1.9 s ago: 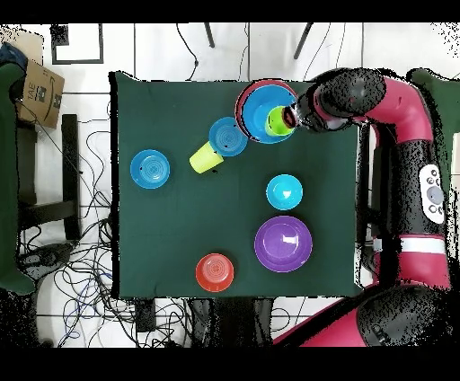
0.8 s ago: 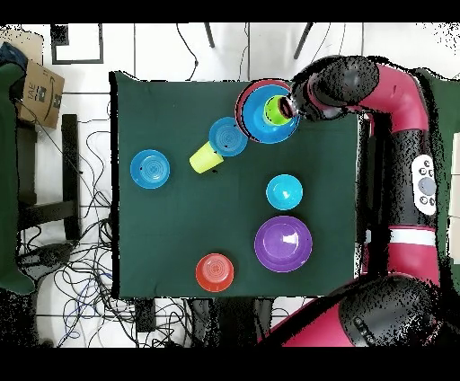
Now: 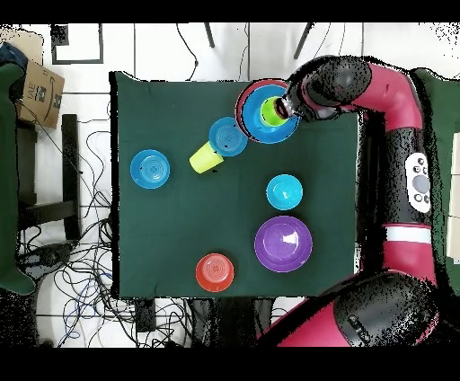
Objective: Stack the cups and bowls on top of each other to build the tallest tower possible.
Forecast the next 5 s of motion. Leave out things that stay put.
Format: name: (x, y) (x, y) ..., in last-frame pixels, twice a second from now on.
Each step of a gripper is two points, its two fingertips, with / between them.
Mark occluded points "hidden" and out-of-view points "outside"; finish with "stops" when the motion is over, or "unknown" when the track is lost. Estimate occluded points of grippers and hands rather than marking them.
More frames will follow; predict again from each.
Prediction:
gripper: (281, 107)/(281, 107) (281, 108)/(281, 108) (281, 109)/(281, 109) (283, 106)/(283, 106) (283, 107)/(283, 107) (283, 108)/(283, 108) (280, 109)/(283, 107) (273, 112)/(285, 105) (270, 112)/(282, 105) (263, 111)/(275, 103) (264, 110)/(276, 103)

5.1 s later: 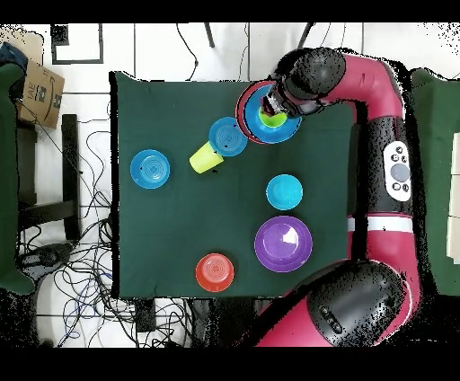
gripper: (265, 110)/(277, 102) (275, 107)/(288, 100) (290, 103)/(303, 96) (303, 117)/(316, 109) (327, 144)/(338, 135) (338, 171)/(348, 162) (322, 181)/(331, 172) (306, 196)/(314, 187) (299, 206)/(306, 196) (292, 204)/(300, 195) (291, 203)/(299, 194)

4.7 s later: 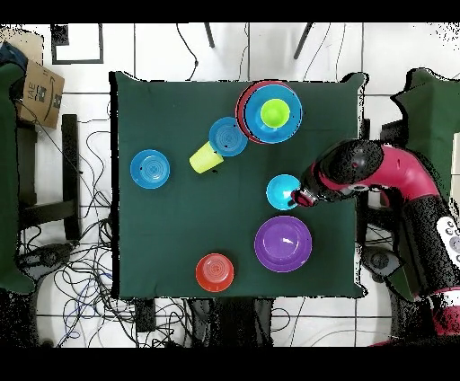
large purple bowl: (283, 244) (283, 244) (283, 244) (283, 244) (283, 244) (283, 244) (283, 244) (281, 246) (275, 251) stops
gripper: (290, 202)/(298, 193) (294, 205)/(301, 196) (300, 212)/(307, 203) (304, 218)/(311, 208) (305, 221)/(313, 211) (308, 218)/(315, 209) (308, 220)/(316, 210) (303, 228)/(310, 218) (298, 232)/(305, 223) (299, 231)/(307, 221) (301, 224)/(309, 214)

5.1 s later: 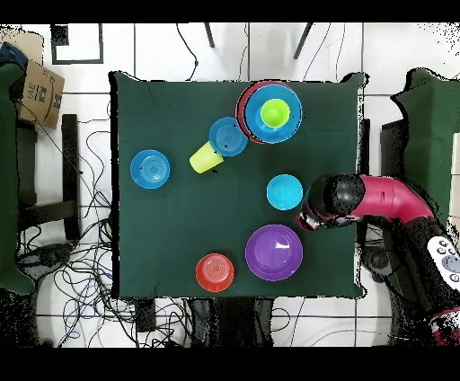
gripper: (302, 224)/(310, 214) (298, 228)/(306, 219) (289, 234)/(297, 224) (285, 235)/(293, 225) (278, 240)/(285, 231) stops

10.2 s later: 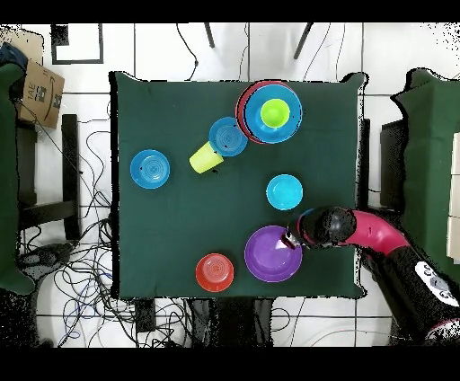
large purple bowl: (273, 254) (270, 254) (261, 257) (265, 268) (270, 272) (272, 254) (279, 229) (287, 210) (286, 190) (279, 177) (275, 175)
gripper: (283, 235)/(284, 233) (280, 234)/(280, 234) (273, 238)/(273, 238) (276, 248)/(276, 248) (283, 254)/(283, 254) (287, 242)/(287, 242) (294, 214)/(294, 214) (301, 197)/(301, 197) (303, 176)/(303, 176) (294, 161)/(294, 161) (289, 159)/(289, 159)

